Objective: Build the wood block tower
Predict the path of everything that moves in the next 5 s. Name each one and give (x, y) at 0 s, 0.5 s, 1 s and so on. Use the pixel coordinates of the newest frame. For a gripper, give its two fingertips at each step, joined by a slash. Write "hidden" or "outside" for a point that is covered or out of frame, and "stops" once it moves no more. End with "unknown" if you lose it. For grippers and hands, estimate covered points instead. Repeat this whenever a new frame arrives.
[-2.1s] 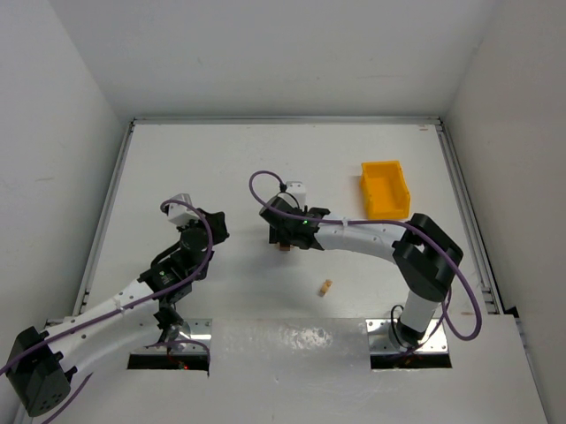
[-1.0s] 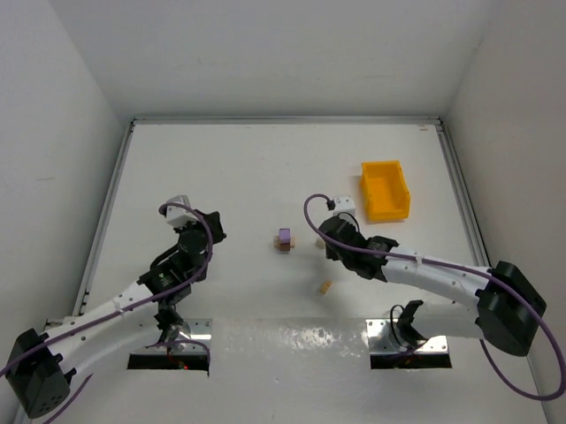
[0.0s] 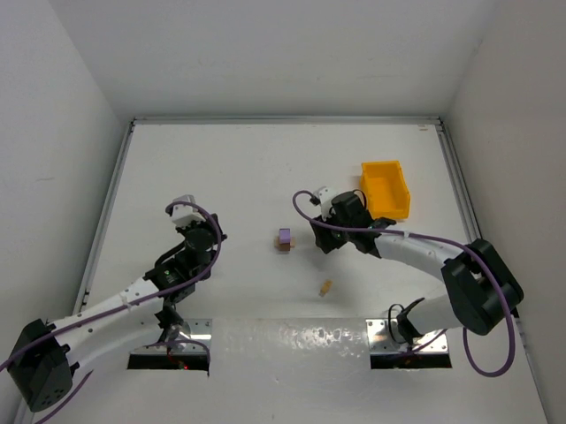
robot's right gripper: (318, 242)/(329, 234) (316, 241)/(325, 231) (319, 243)/(327, 234) (317, 242)/(324, 235) (319, 239)/(324, 235) (319, 222)/(325, 219) (301, 216)/(308, 214) (285, 223)/(292, 222) (285, 224)/(293, 224) stops

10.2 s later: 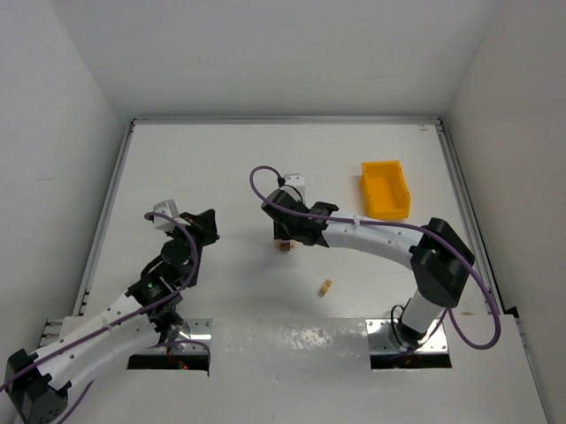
small orange wooden figure: (325, 287) (325, 287) (325, 287) (325, 287) (325, 287) (325, 287) hidden hidden hidden (321, 243) (291, 207)
robot's right gripper: (280, 227)/(289, 227) (280, 227)/(290, 227) (280, 227)/(290, 227) (278, 217)/(290, 216) (329, 266)/(329, 266) (319, 283)/(333, 278) (326, 289)/(335, 286) (322, 281)/(335, 278) (333, 282)/(336, 281) (318, 241)/(320, 240) (288, 205)/(290, 204)

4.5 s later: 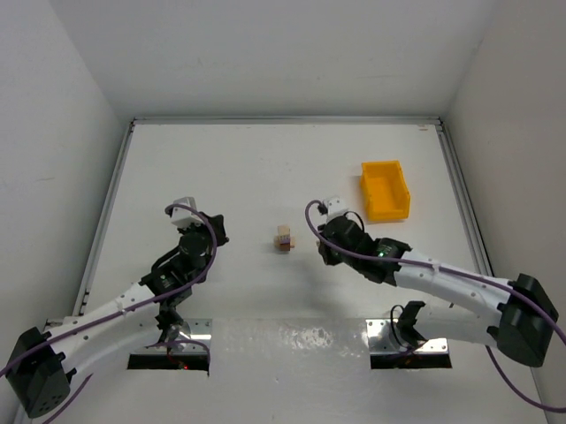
small orange wooden figure: (322, 245) (292, 208) (285, 208) (282, 216) (281, 221) stops
robot's right gripper: (321, 247)/(324, 246) (289, 205)/(291, 204) (285, 212)/(288, 210) (280, 216)/(282, 215) (280, 222)/(282, 220) (281, 223)/(283, 221) (280, 224)/(283, 222) (281, 226)/(283, 224) (280, 226)/(283, 224) (280, 226)/(284, 223) (274, 230)/(290, 218)

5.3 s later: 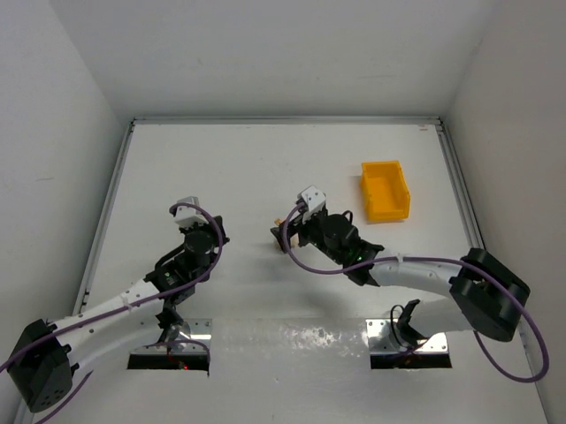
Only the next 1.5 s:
robot's right gripper: (273, 227)/(297, 209) (313, 222)/(342, 208) (326, 245)/(354, 233) (328, 250)/(356, 239)

